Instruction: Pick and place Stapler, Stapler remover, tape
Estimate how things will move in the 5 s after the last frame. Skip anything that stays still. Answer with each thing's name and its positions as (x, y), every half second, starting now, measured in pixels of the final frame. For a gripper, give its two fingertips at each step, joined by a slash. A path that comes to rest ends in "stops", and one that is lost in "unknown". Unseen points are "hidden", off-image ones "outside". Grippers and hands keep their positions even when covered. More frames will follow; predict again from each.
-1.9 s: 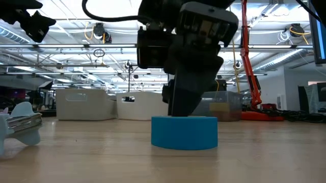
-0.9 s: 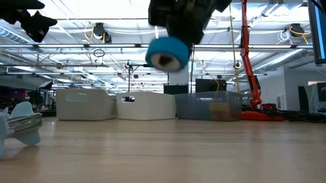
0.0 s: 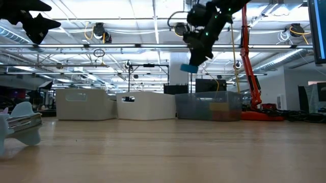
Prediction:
blue tape roll: (189, 69) (198, 91) (201, 104) (202, 107) stops
robot's left gripper: (61, 25)/(51, 10) (61, 25)/(51, 10) (61, 25)/(51, 10) (60, 25)/(52, 10) (60, 25)/(52, 10) (60, 25)/(52, 10) (59, 26)/(50, 8) (68, 31)/(60, 11) (53, 43)/(50, 27) (14, 62)/(13, 53) (22, 60)/(13, 50)
robot's right gripper: (190, 70)/(190, 70) (199, 92)/(200, 92) (204, 104)/(205, 104) (200, 105)/(201, 105) (198, 92)/(200, 92) (196, 44)/(197, 46) (209, 24)/(209, 25) (230, 57)/(230, 57) (237, 28)/(237, 28) stops

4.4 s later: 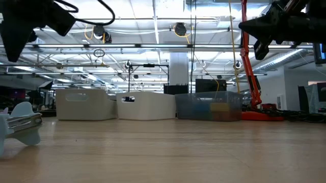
pink staple remover: (2, 116) (2, 116) (2, 116) (2, 116) (2, 116) hidden hidden hidden (46, 65) (113, 44) (138, 63)
robot's left gripper: (8, 61)/(11, 54) (21, 60)/(13, 49) (12, 76)/outside outside outside outside outside outside (8, 78)/(7, 77) (115, 36)/(115, 36) (148, 52)/(148, 52)
robot's right gripper: (238, 27)/(238, 27) (238, 28)/(238, 28) (238, 28)/(238, 28) (238, 28)/(238, 28) (238, 28)/(238, 28) (238, 30)/(238, 30) (237, 33)/(237, 33) stops

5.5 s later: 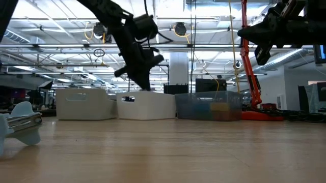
robot's left gripper: (149, 89)/(149, 89) (145, 101)/(146, 101) (145, 101)/(146, 101) (144, 102)/(145, 102) (144, 106)/(146, 106) (145, 98)/(147, 98) (142, 43)/(143, 39) (107, 14)/(104, 7) (46, 56)/(38, 48) (50, 70)/(43, 64) (55, 74)/(42, 60)

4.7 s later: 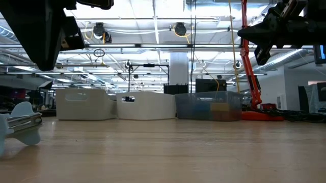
light blue stapler: (17, 127) (17, 127) (17, 127) (17, 127) (17, 127) (17, 126) (39, 110) (135, 41) (148, 59) hidden hidden
robot's left gripper: (48, 70)/(41, 64) (49, 76)/(28, 56) (37, 110)/(13, 100) (33, 121)/(5, 113) (35, 119)/(18, 114) (25, 116)/(23, 115) (51, 100)/(51, 100) (130, 41)/(130, 41) (150, 46)/(150, 46) (150, 84)/(150, 84) (152, 99)/(152, 99)

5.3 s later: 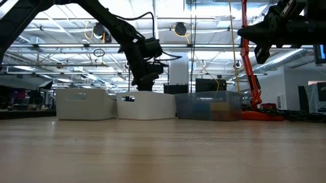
robot's left gripper: (152, 102)/(152, 102) (154, 100)/(156, 101) (141, 63)/(145, 61) (125, 9)/(126, 1) outside (79, 9)/outside (57, 20)/(49, 9) (67, 39)/(60, 30) (70, 48)/(63, 41) stops
robot's right gripper: (237, 34)/(237, 34) (237, 34)/(237, 34) (237, 33)/(237, 34) (237, 34)/(237, 34) (237, 33)/(237, 34) (243, 22)/(243, 23) (253, 18)/(252, 18) (248, 30)/(248, 30) (239, 42)/(239, 42) (244, 40)/(244, 41) (244, 44)/(244, 44)

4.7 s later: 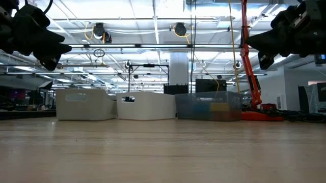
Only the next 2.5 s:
robot's right gripper: (245, 43)/(244, 43) (245, 44)/(244, 45) (249, 31)/(249, 32) (252, 59)/(252, 59) (252, 54)/(252, 54) (252, 54)/(252, 54)

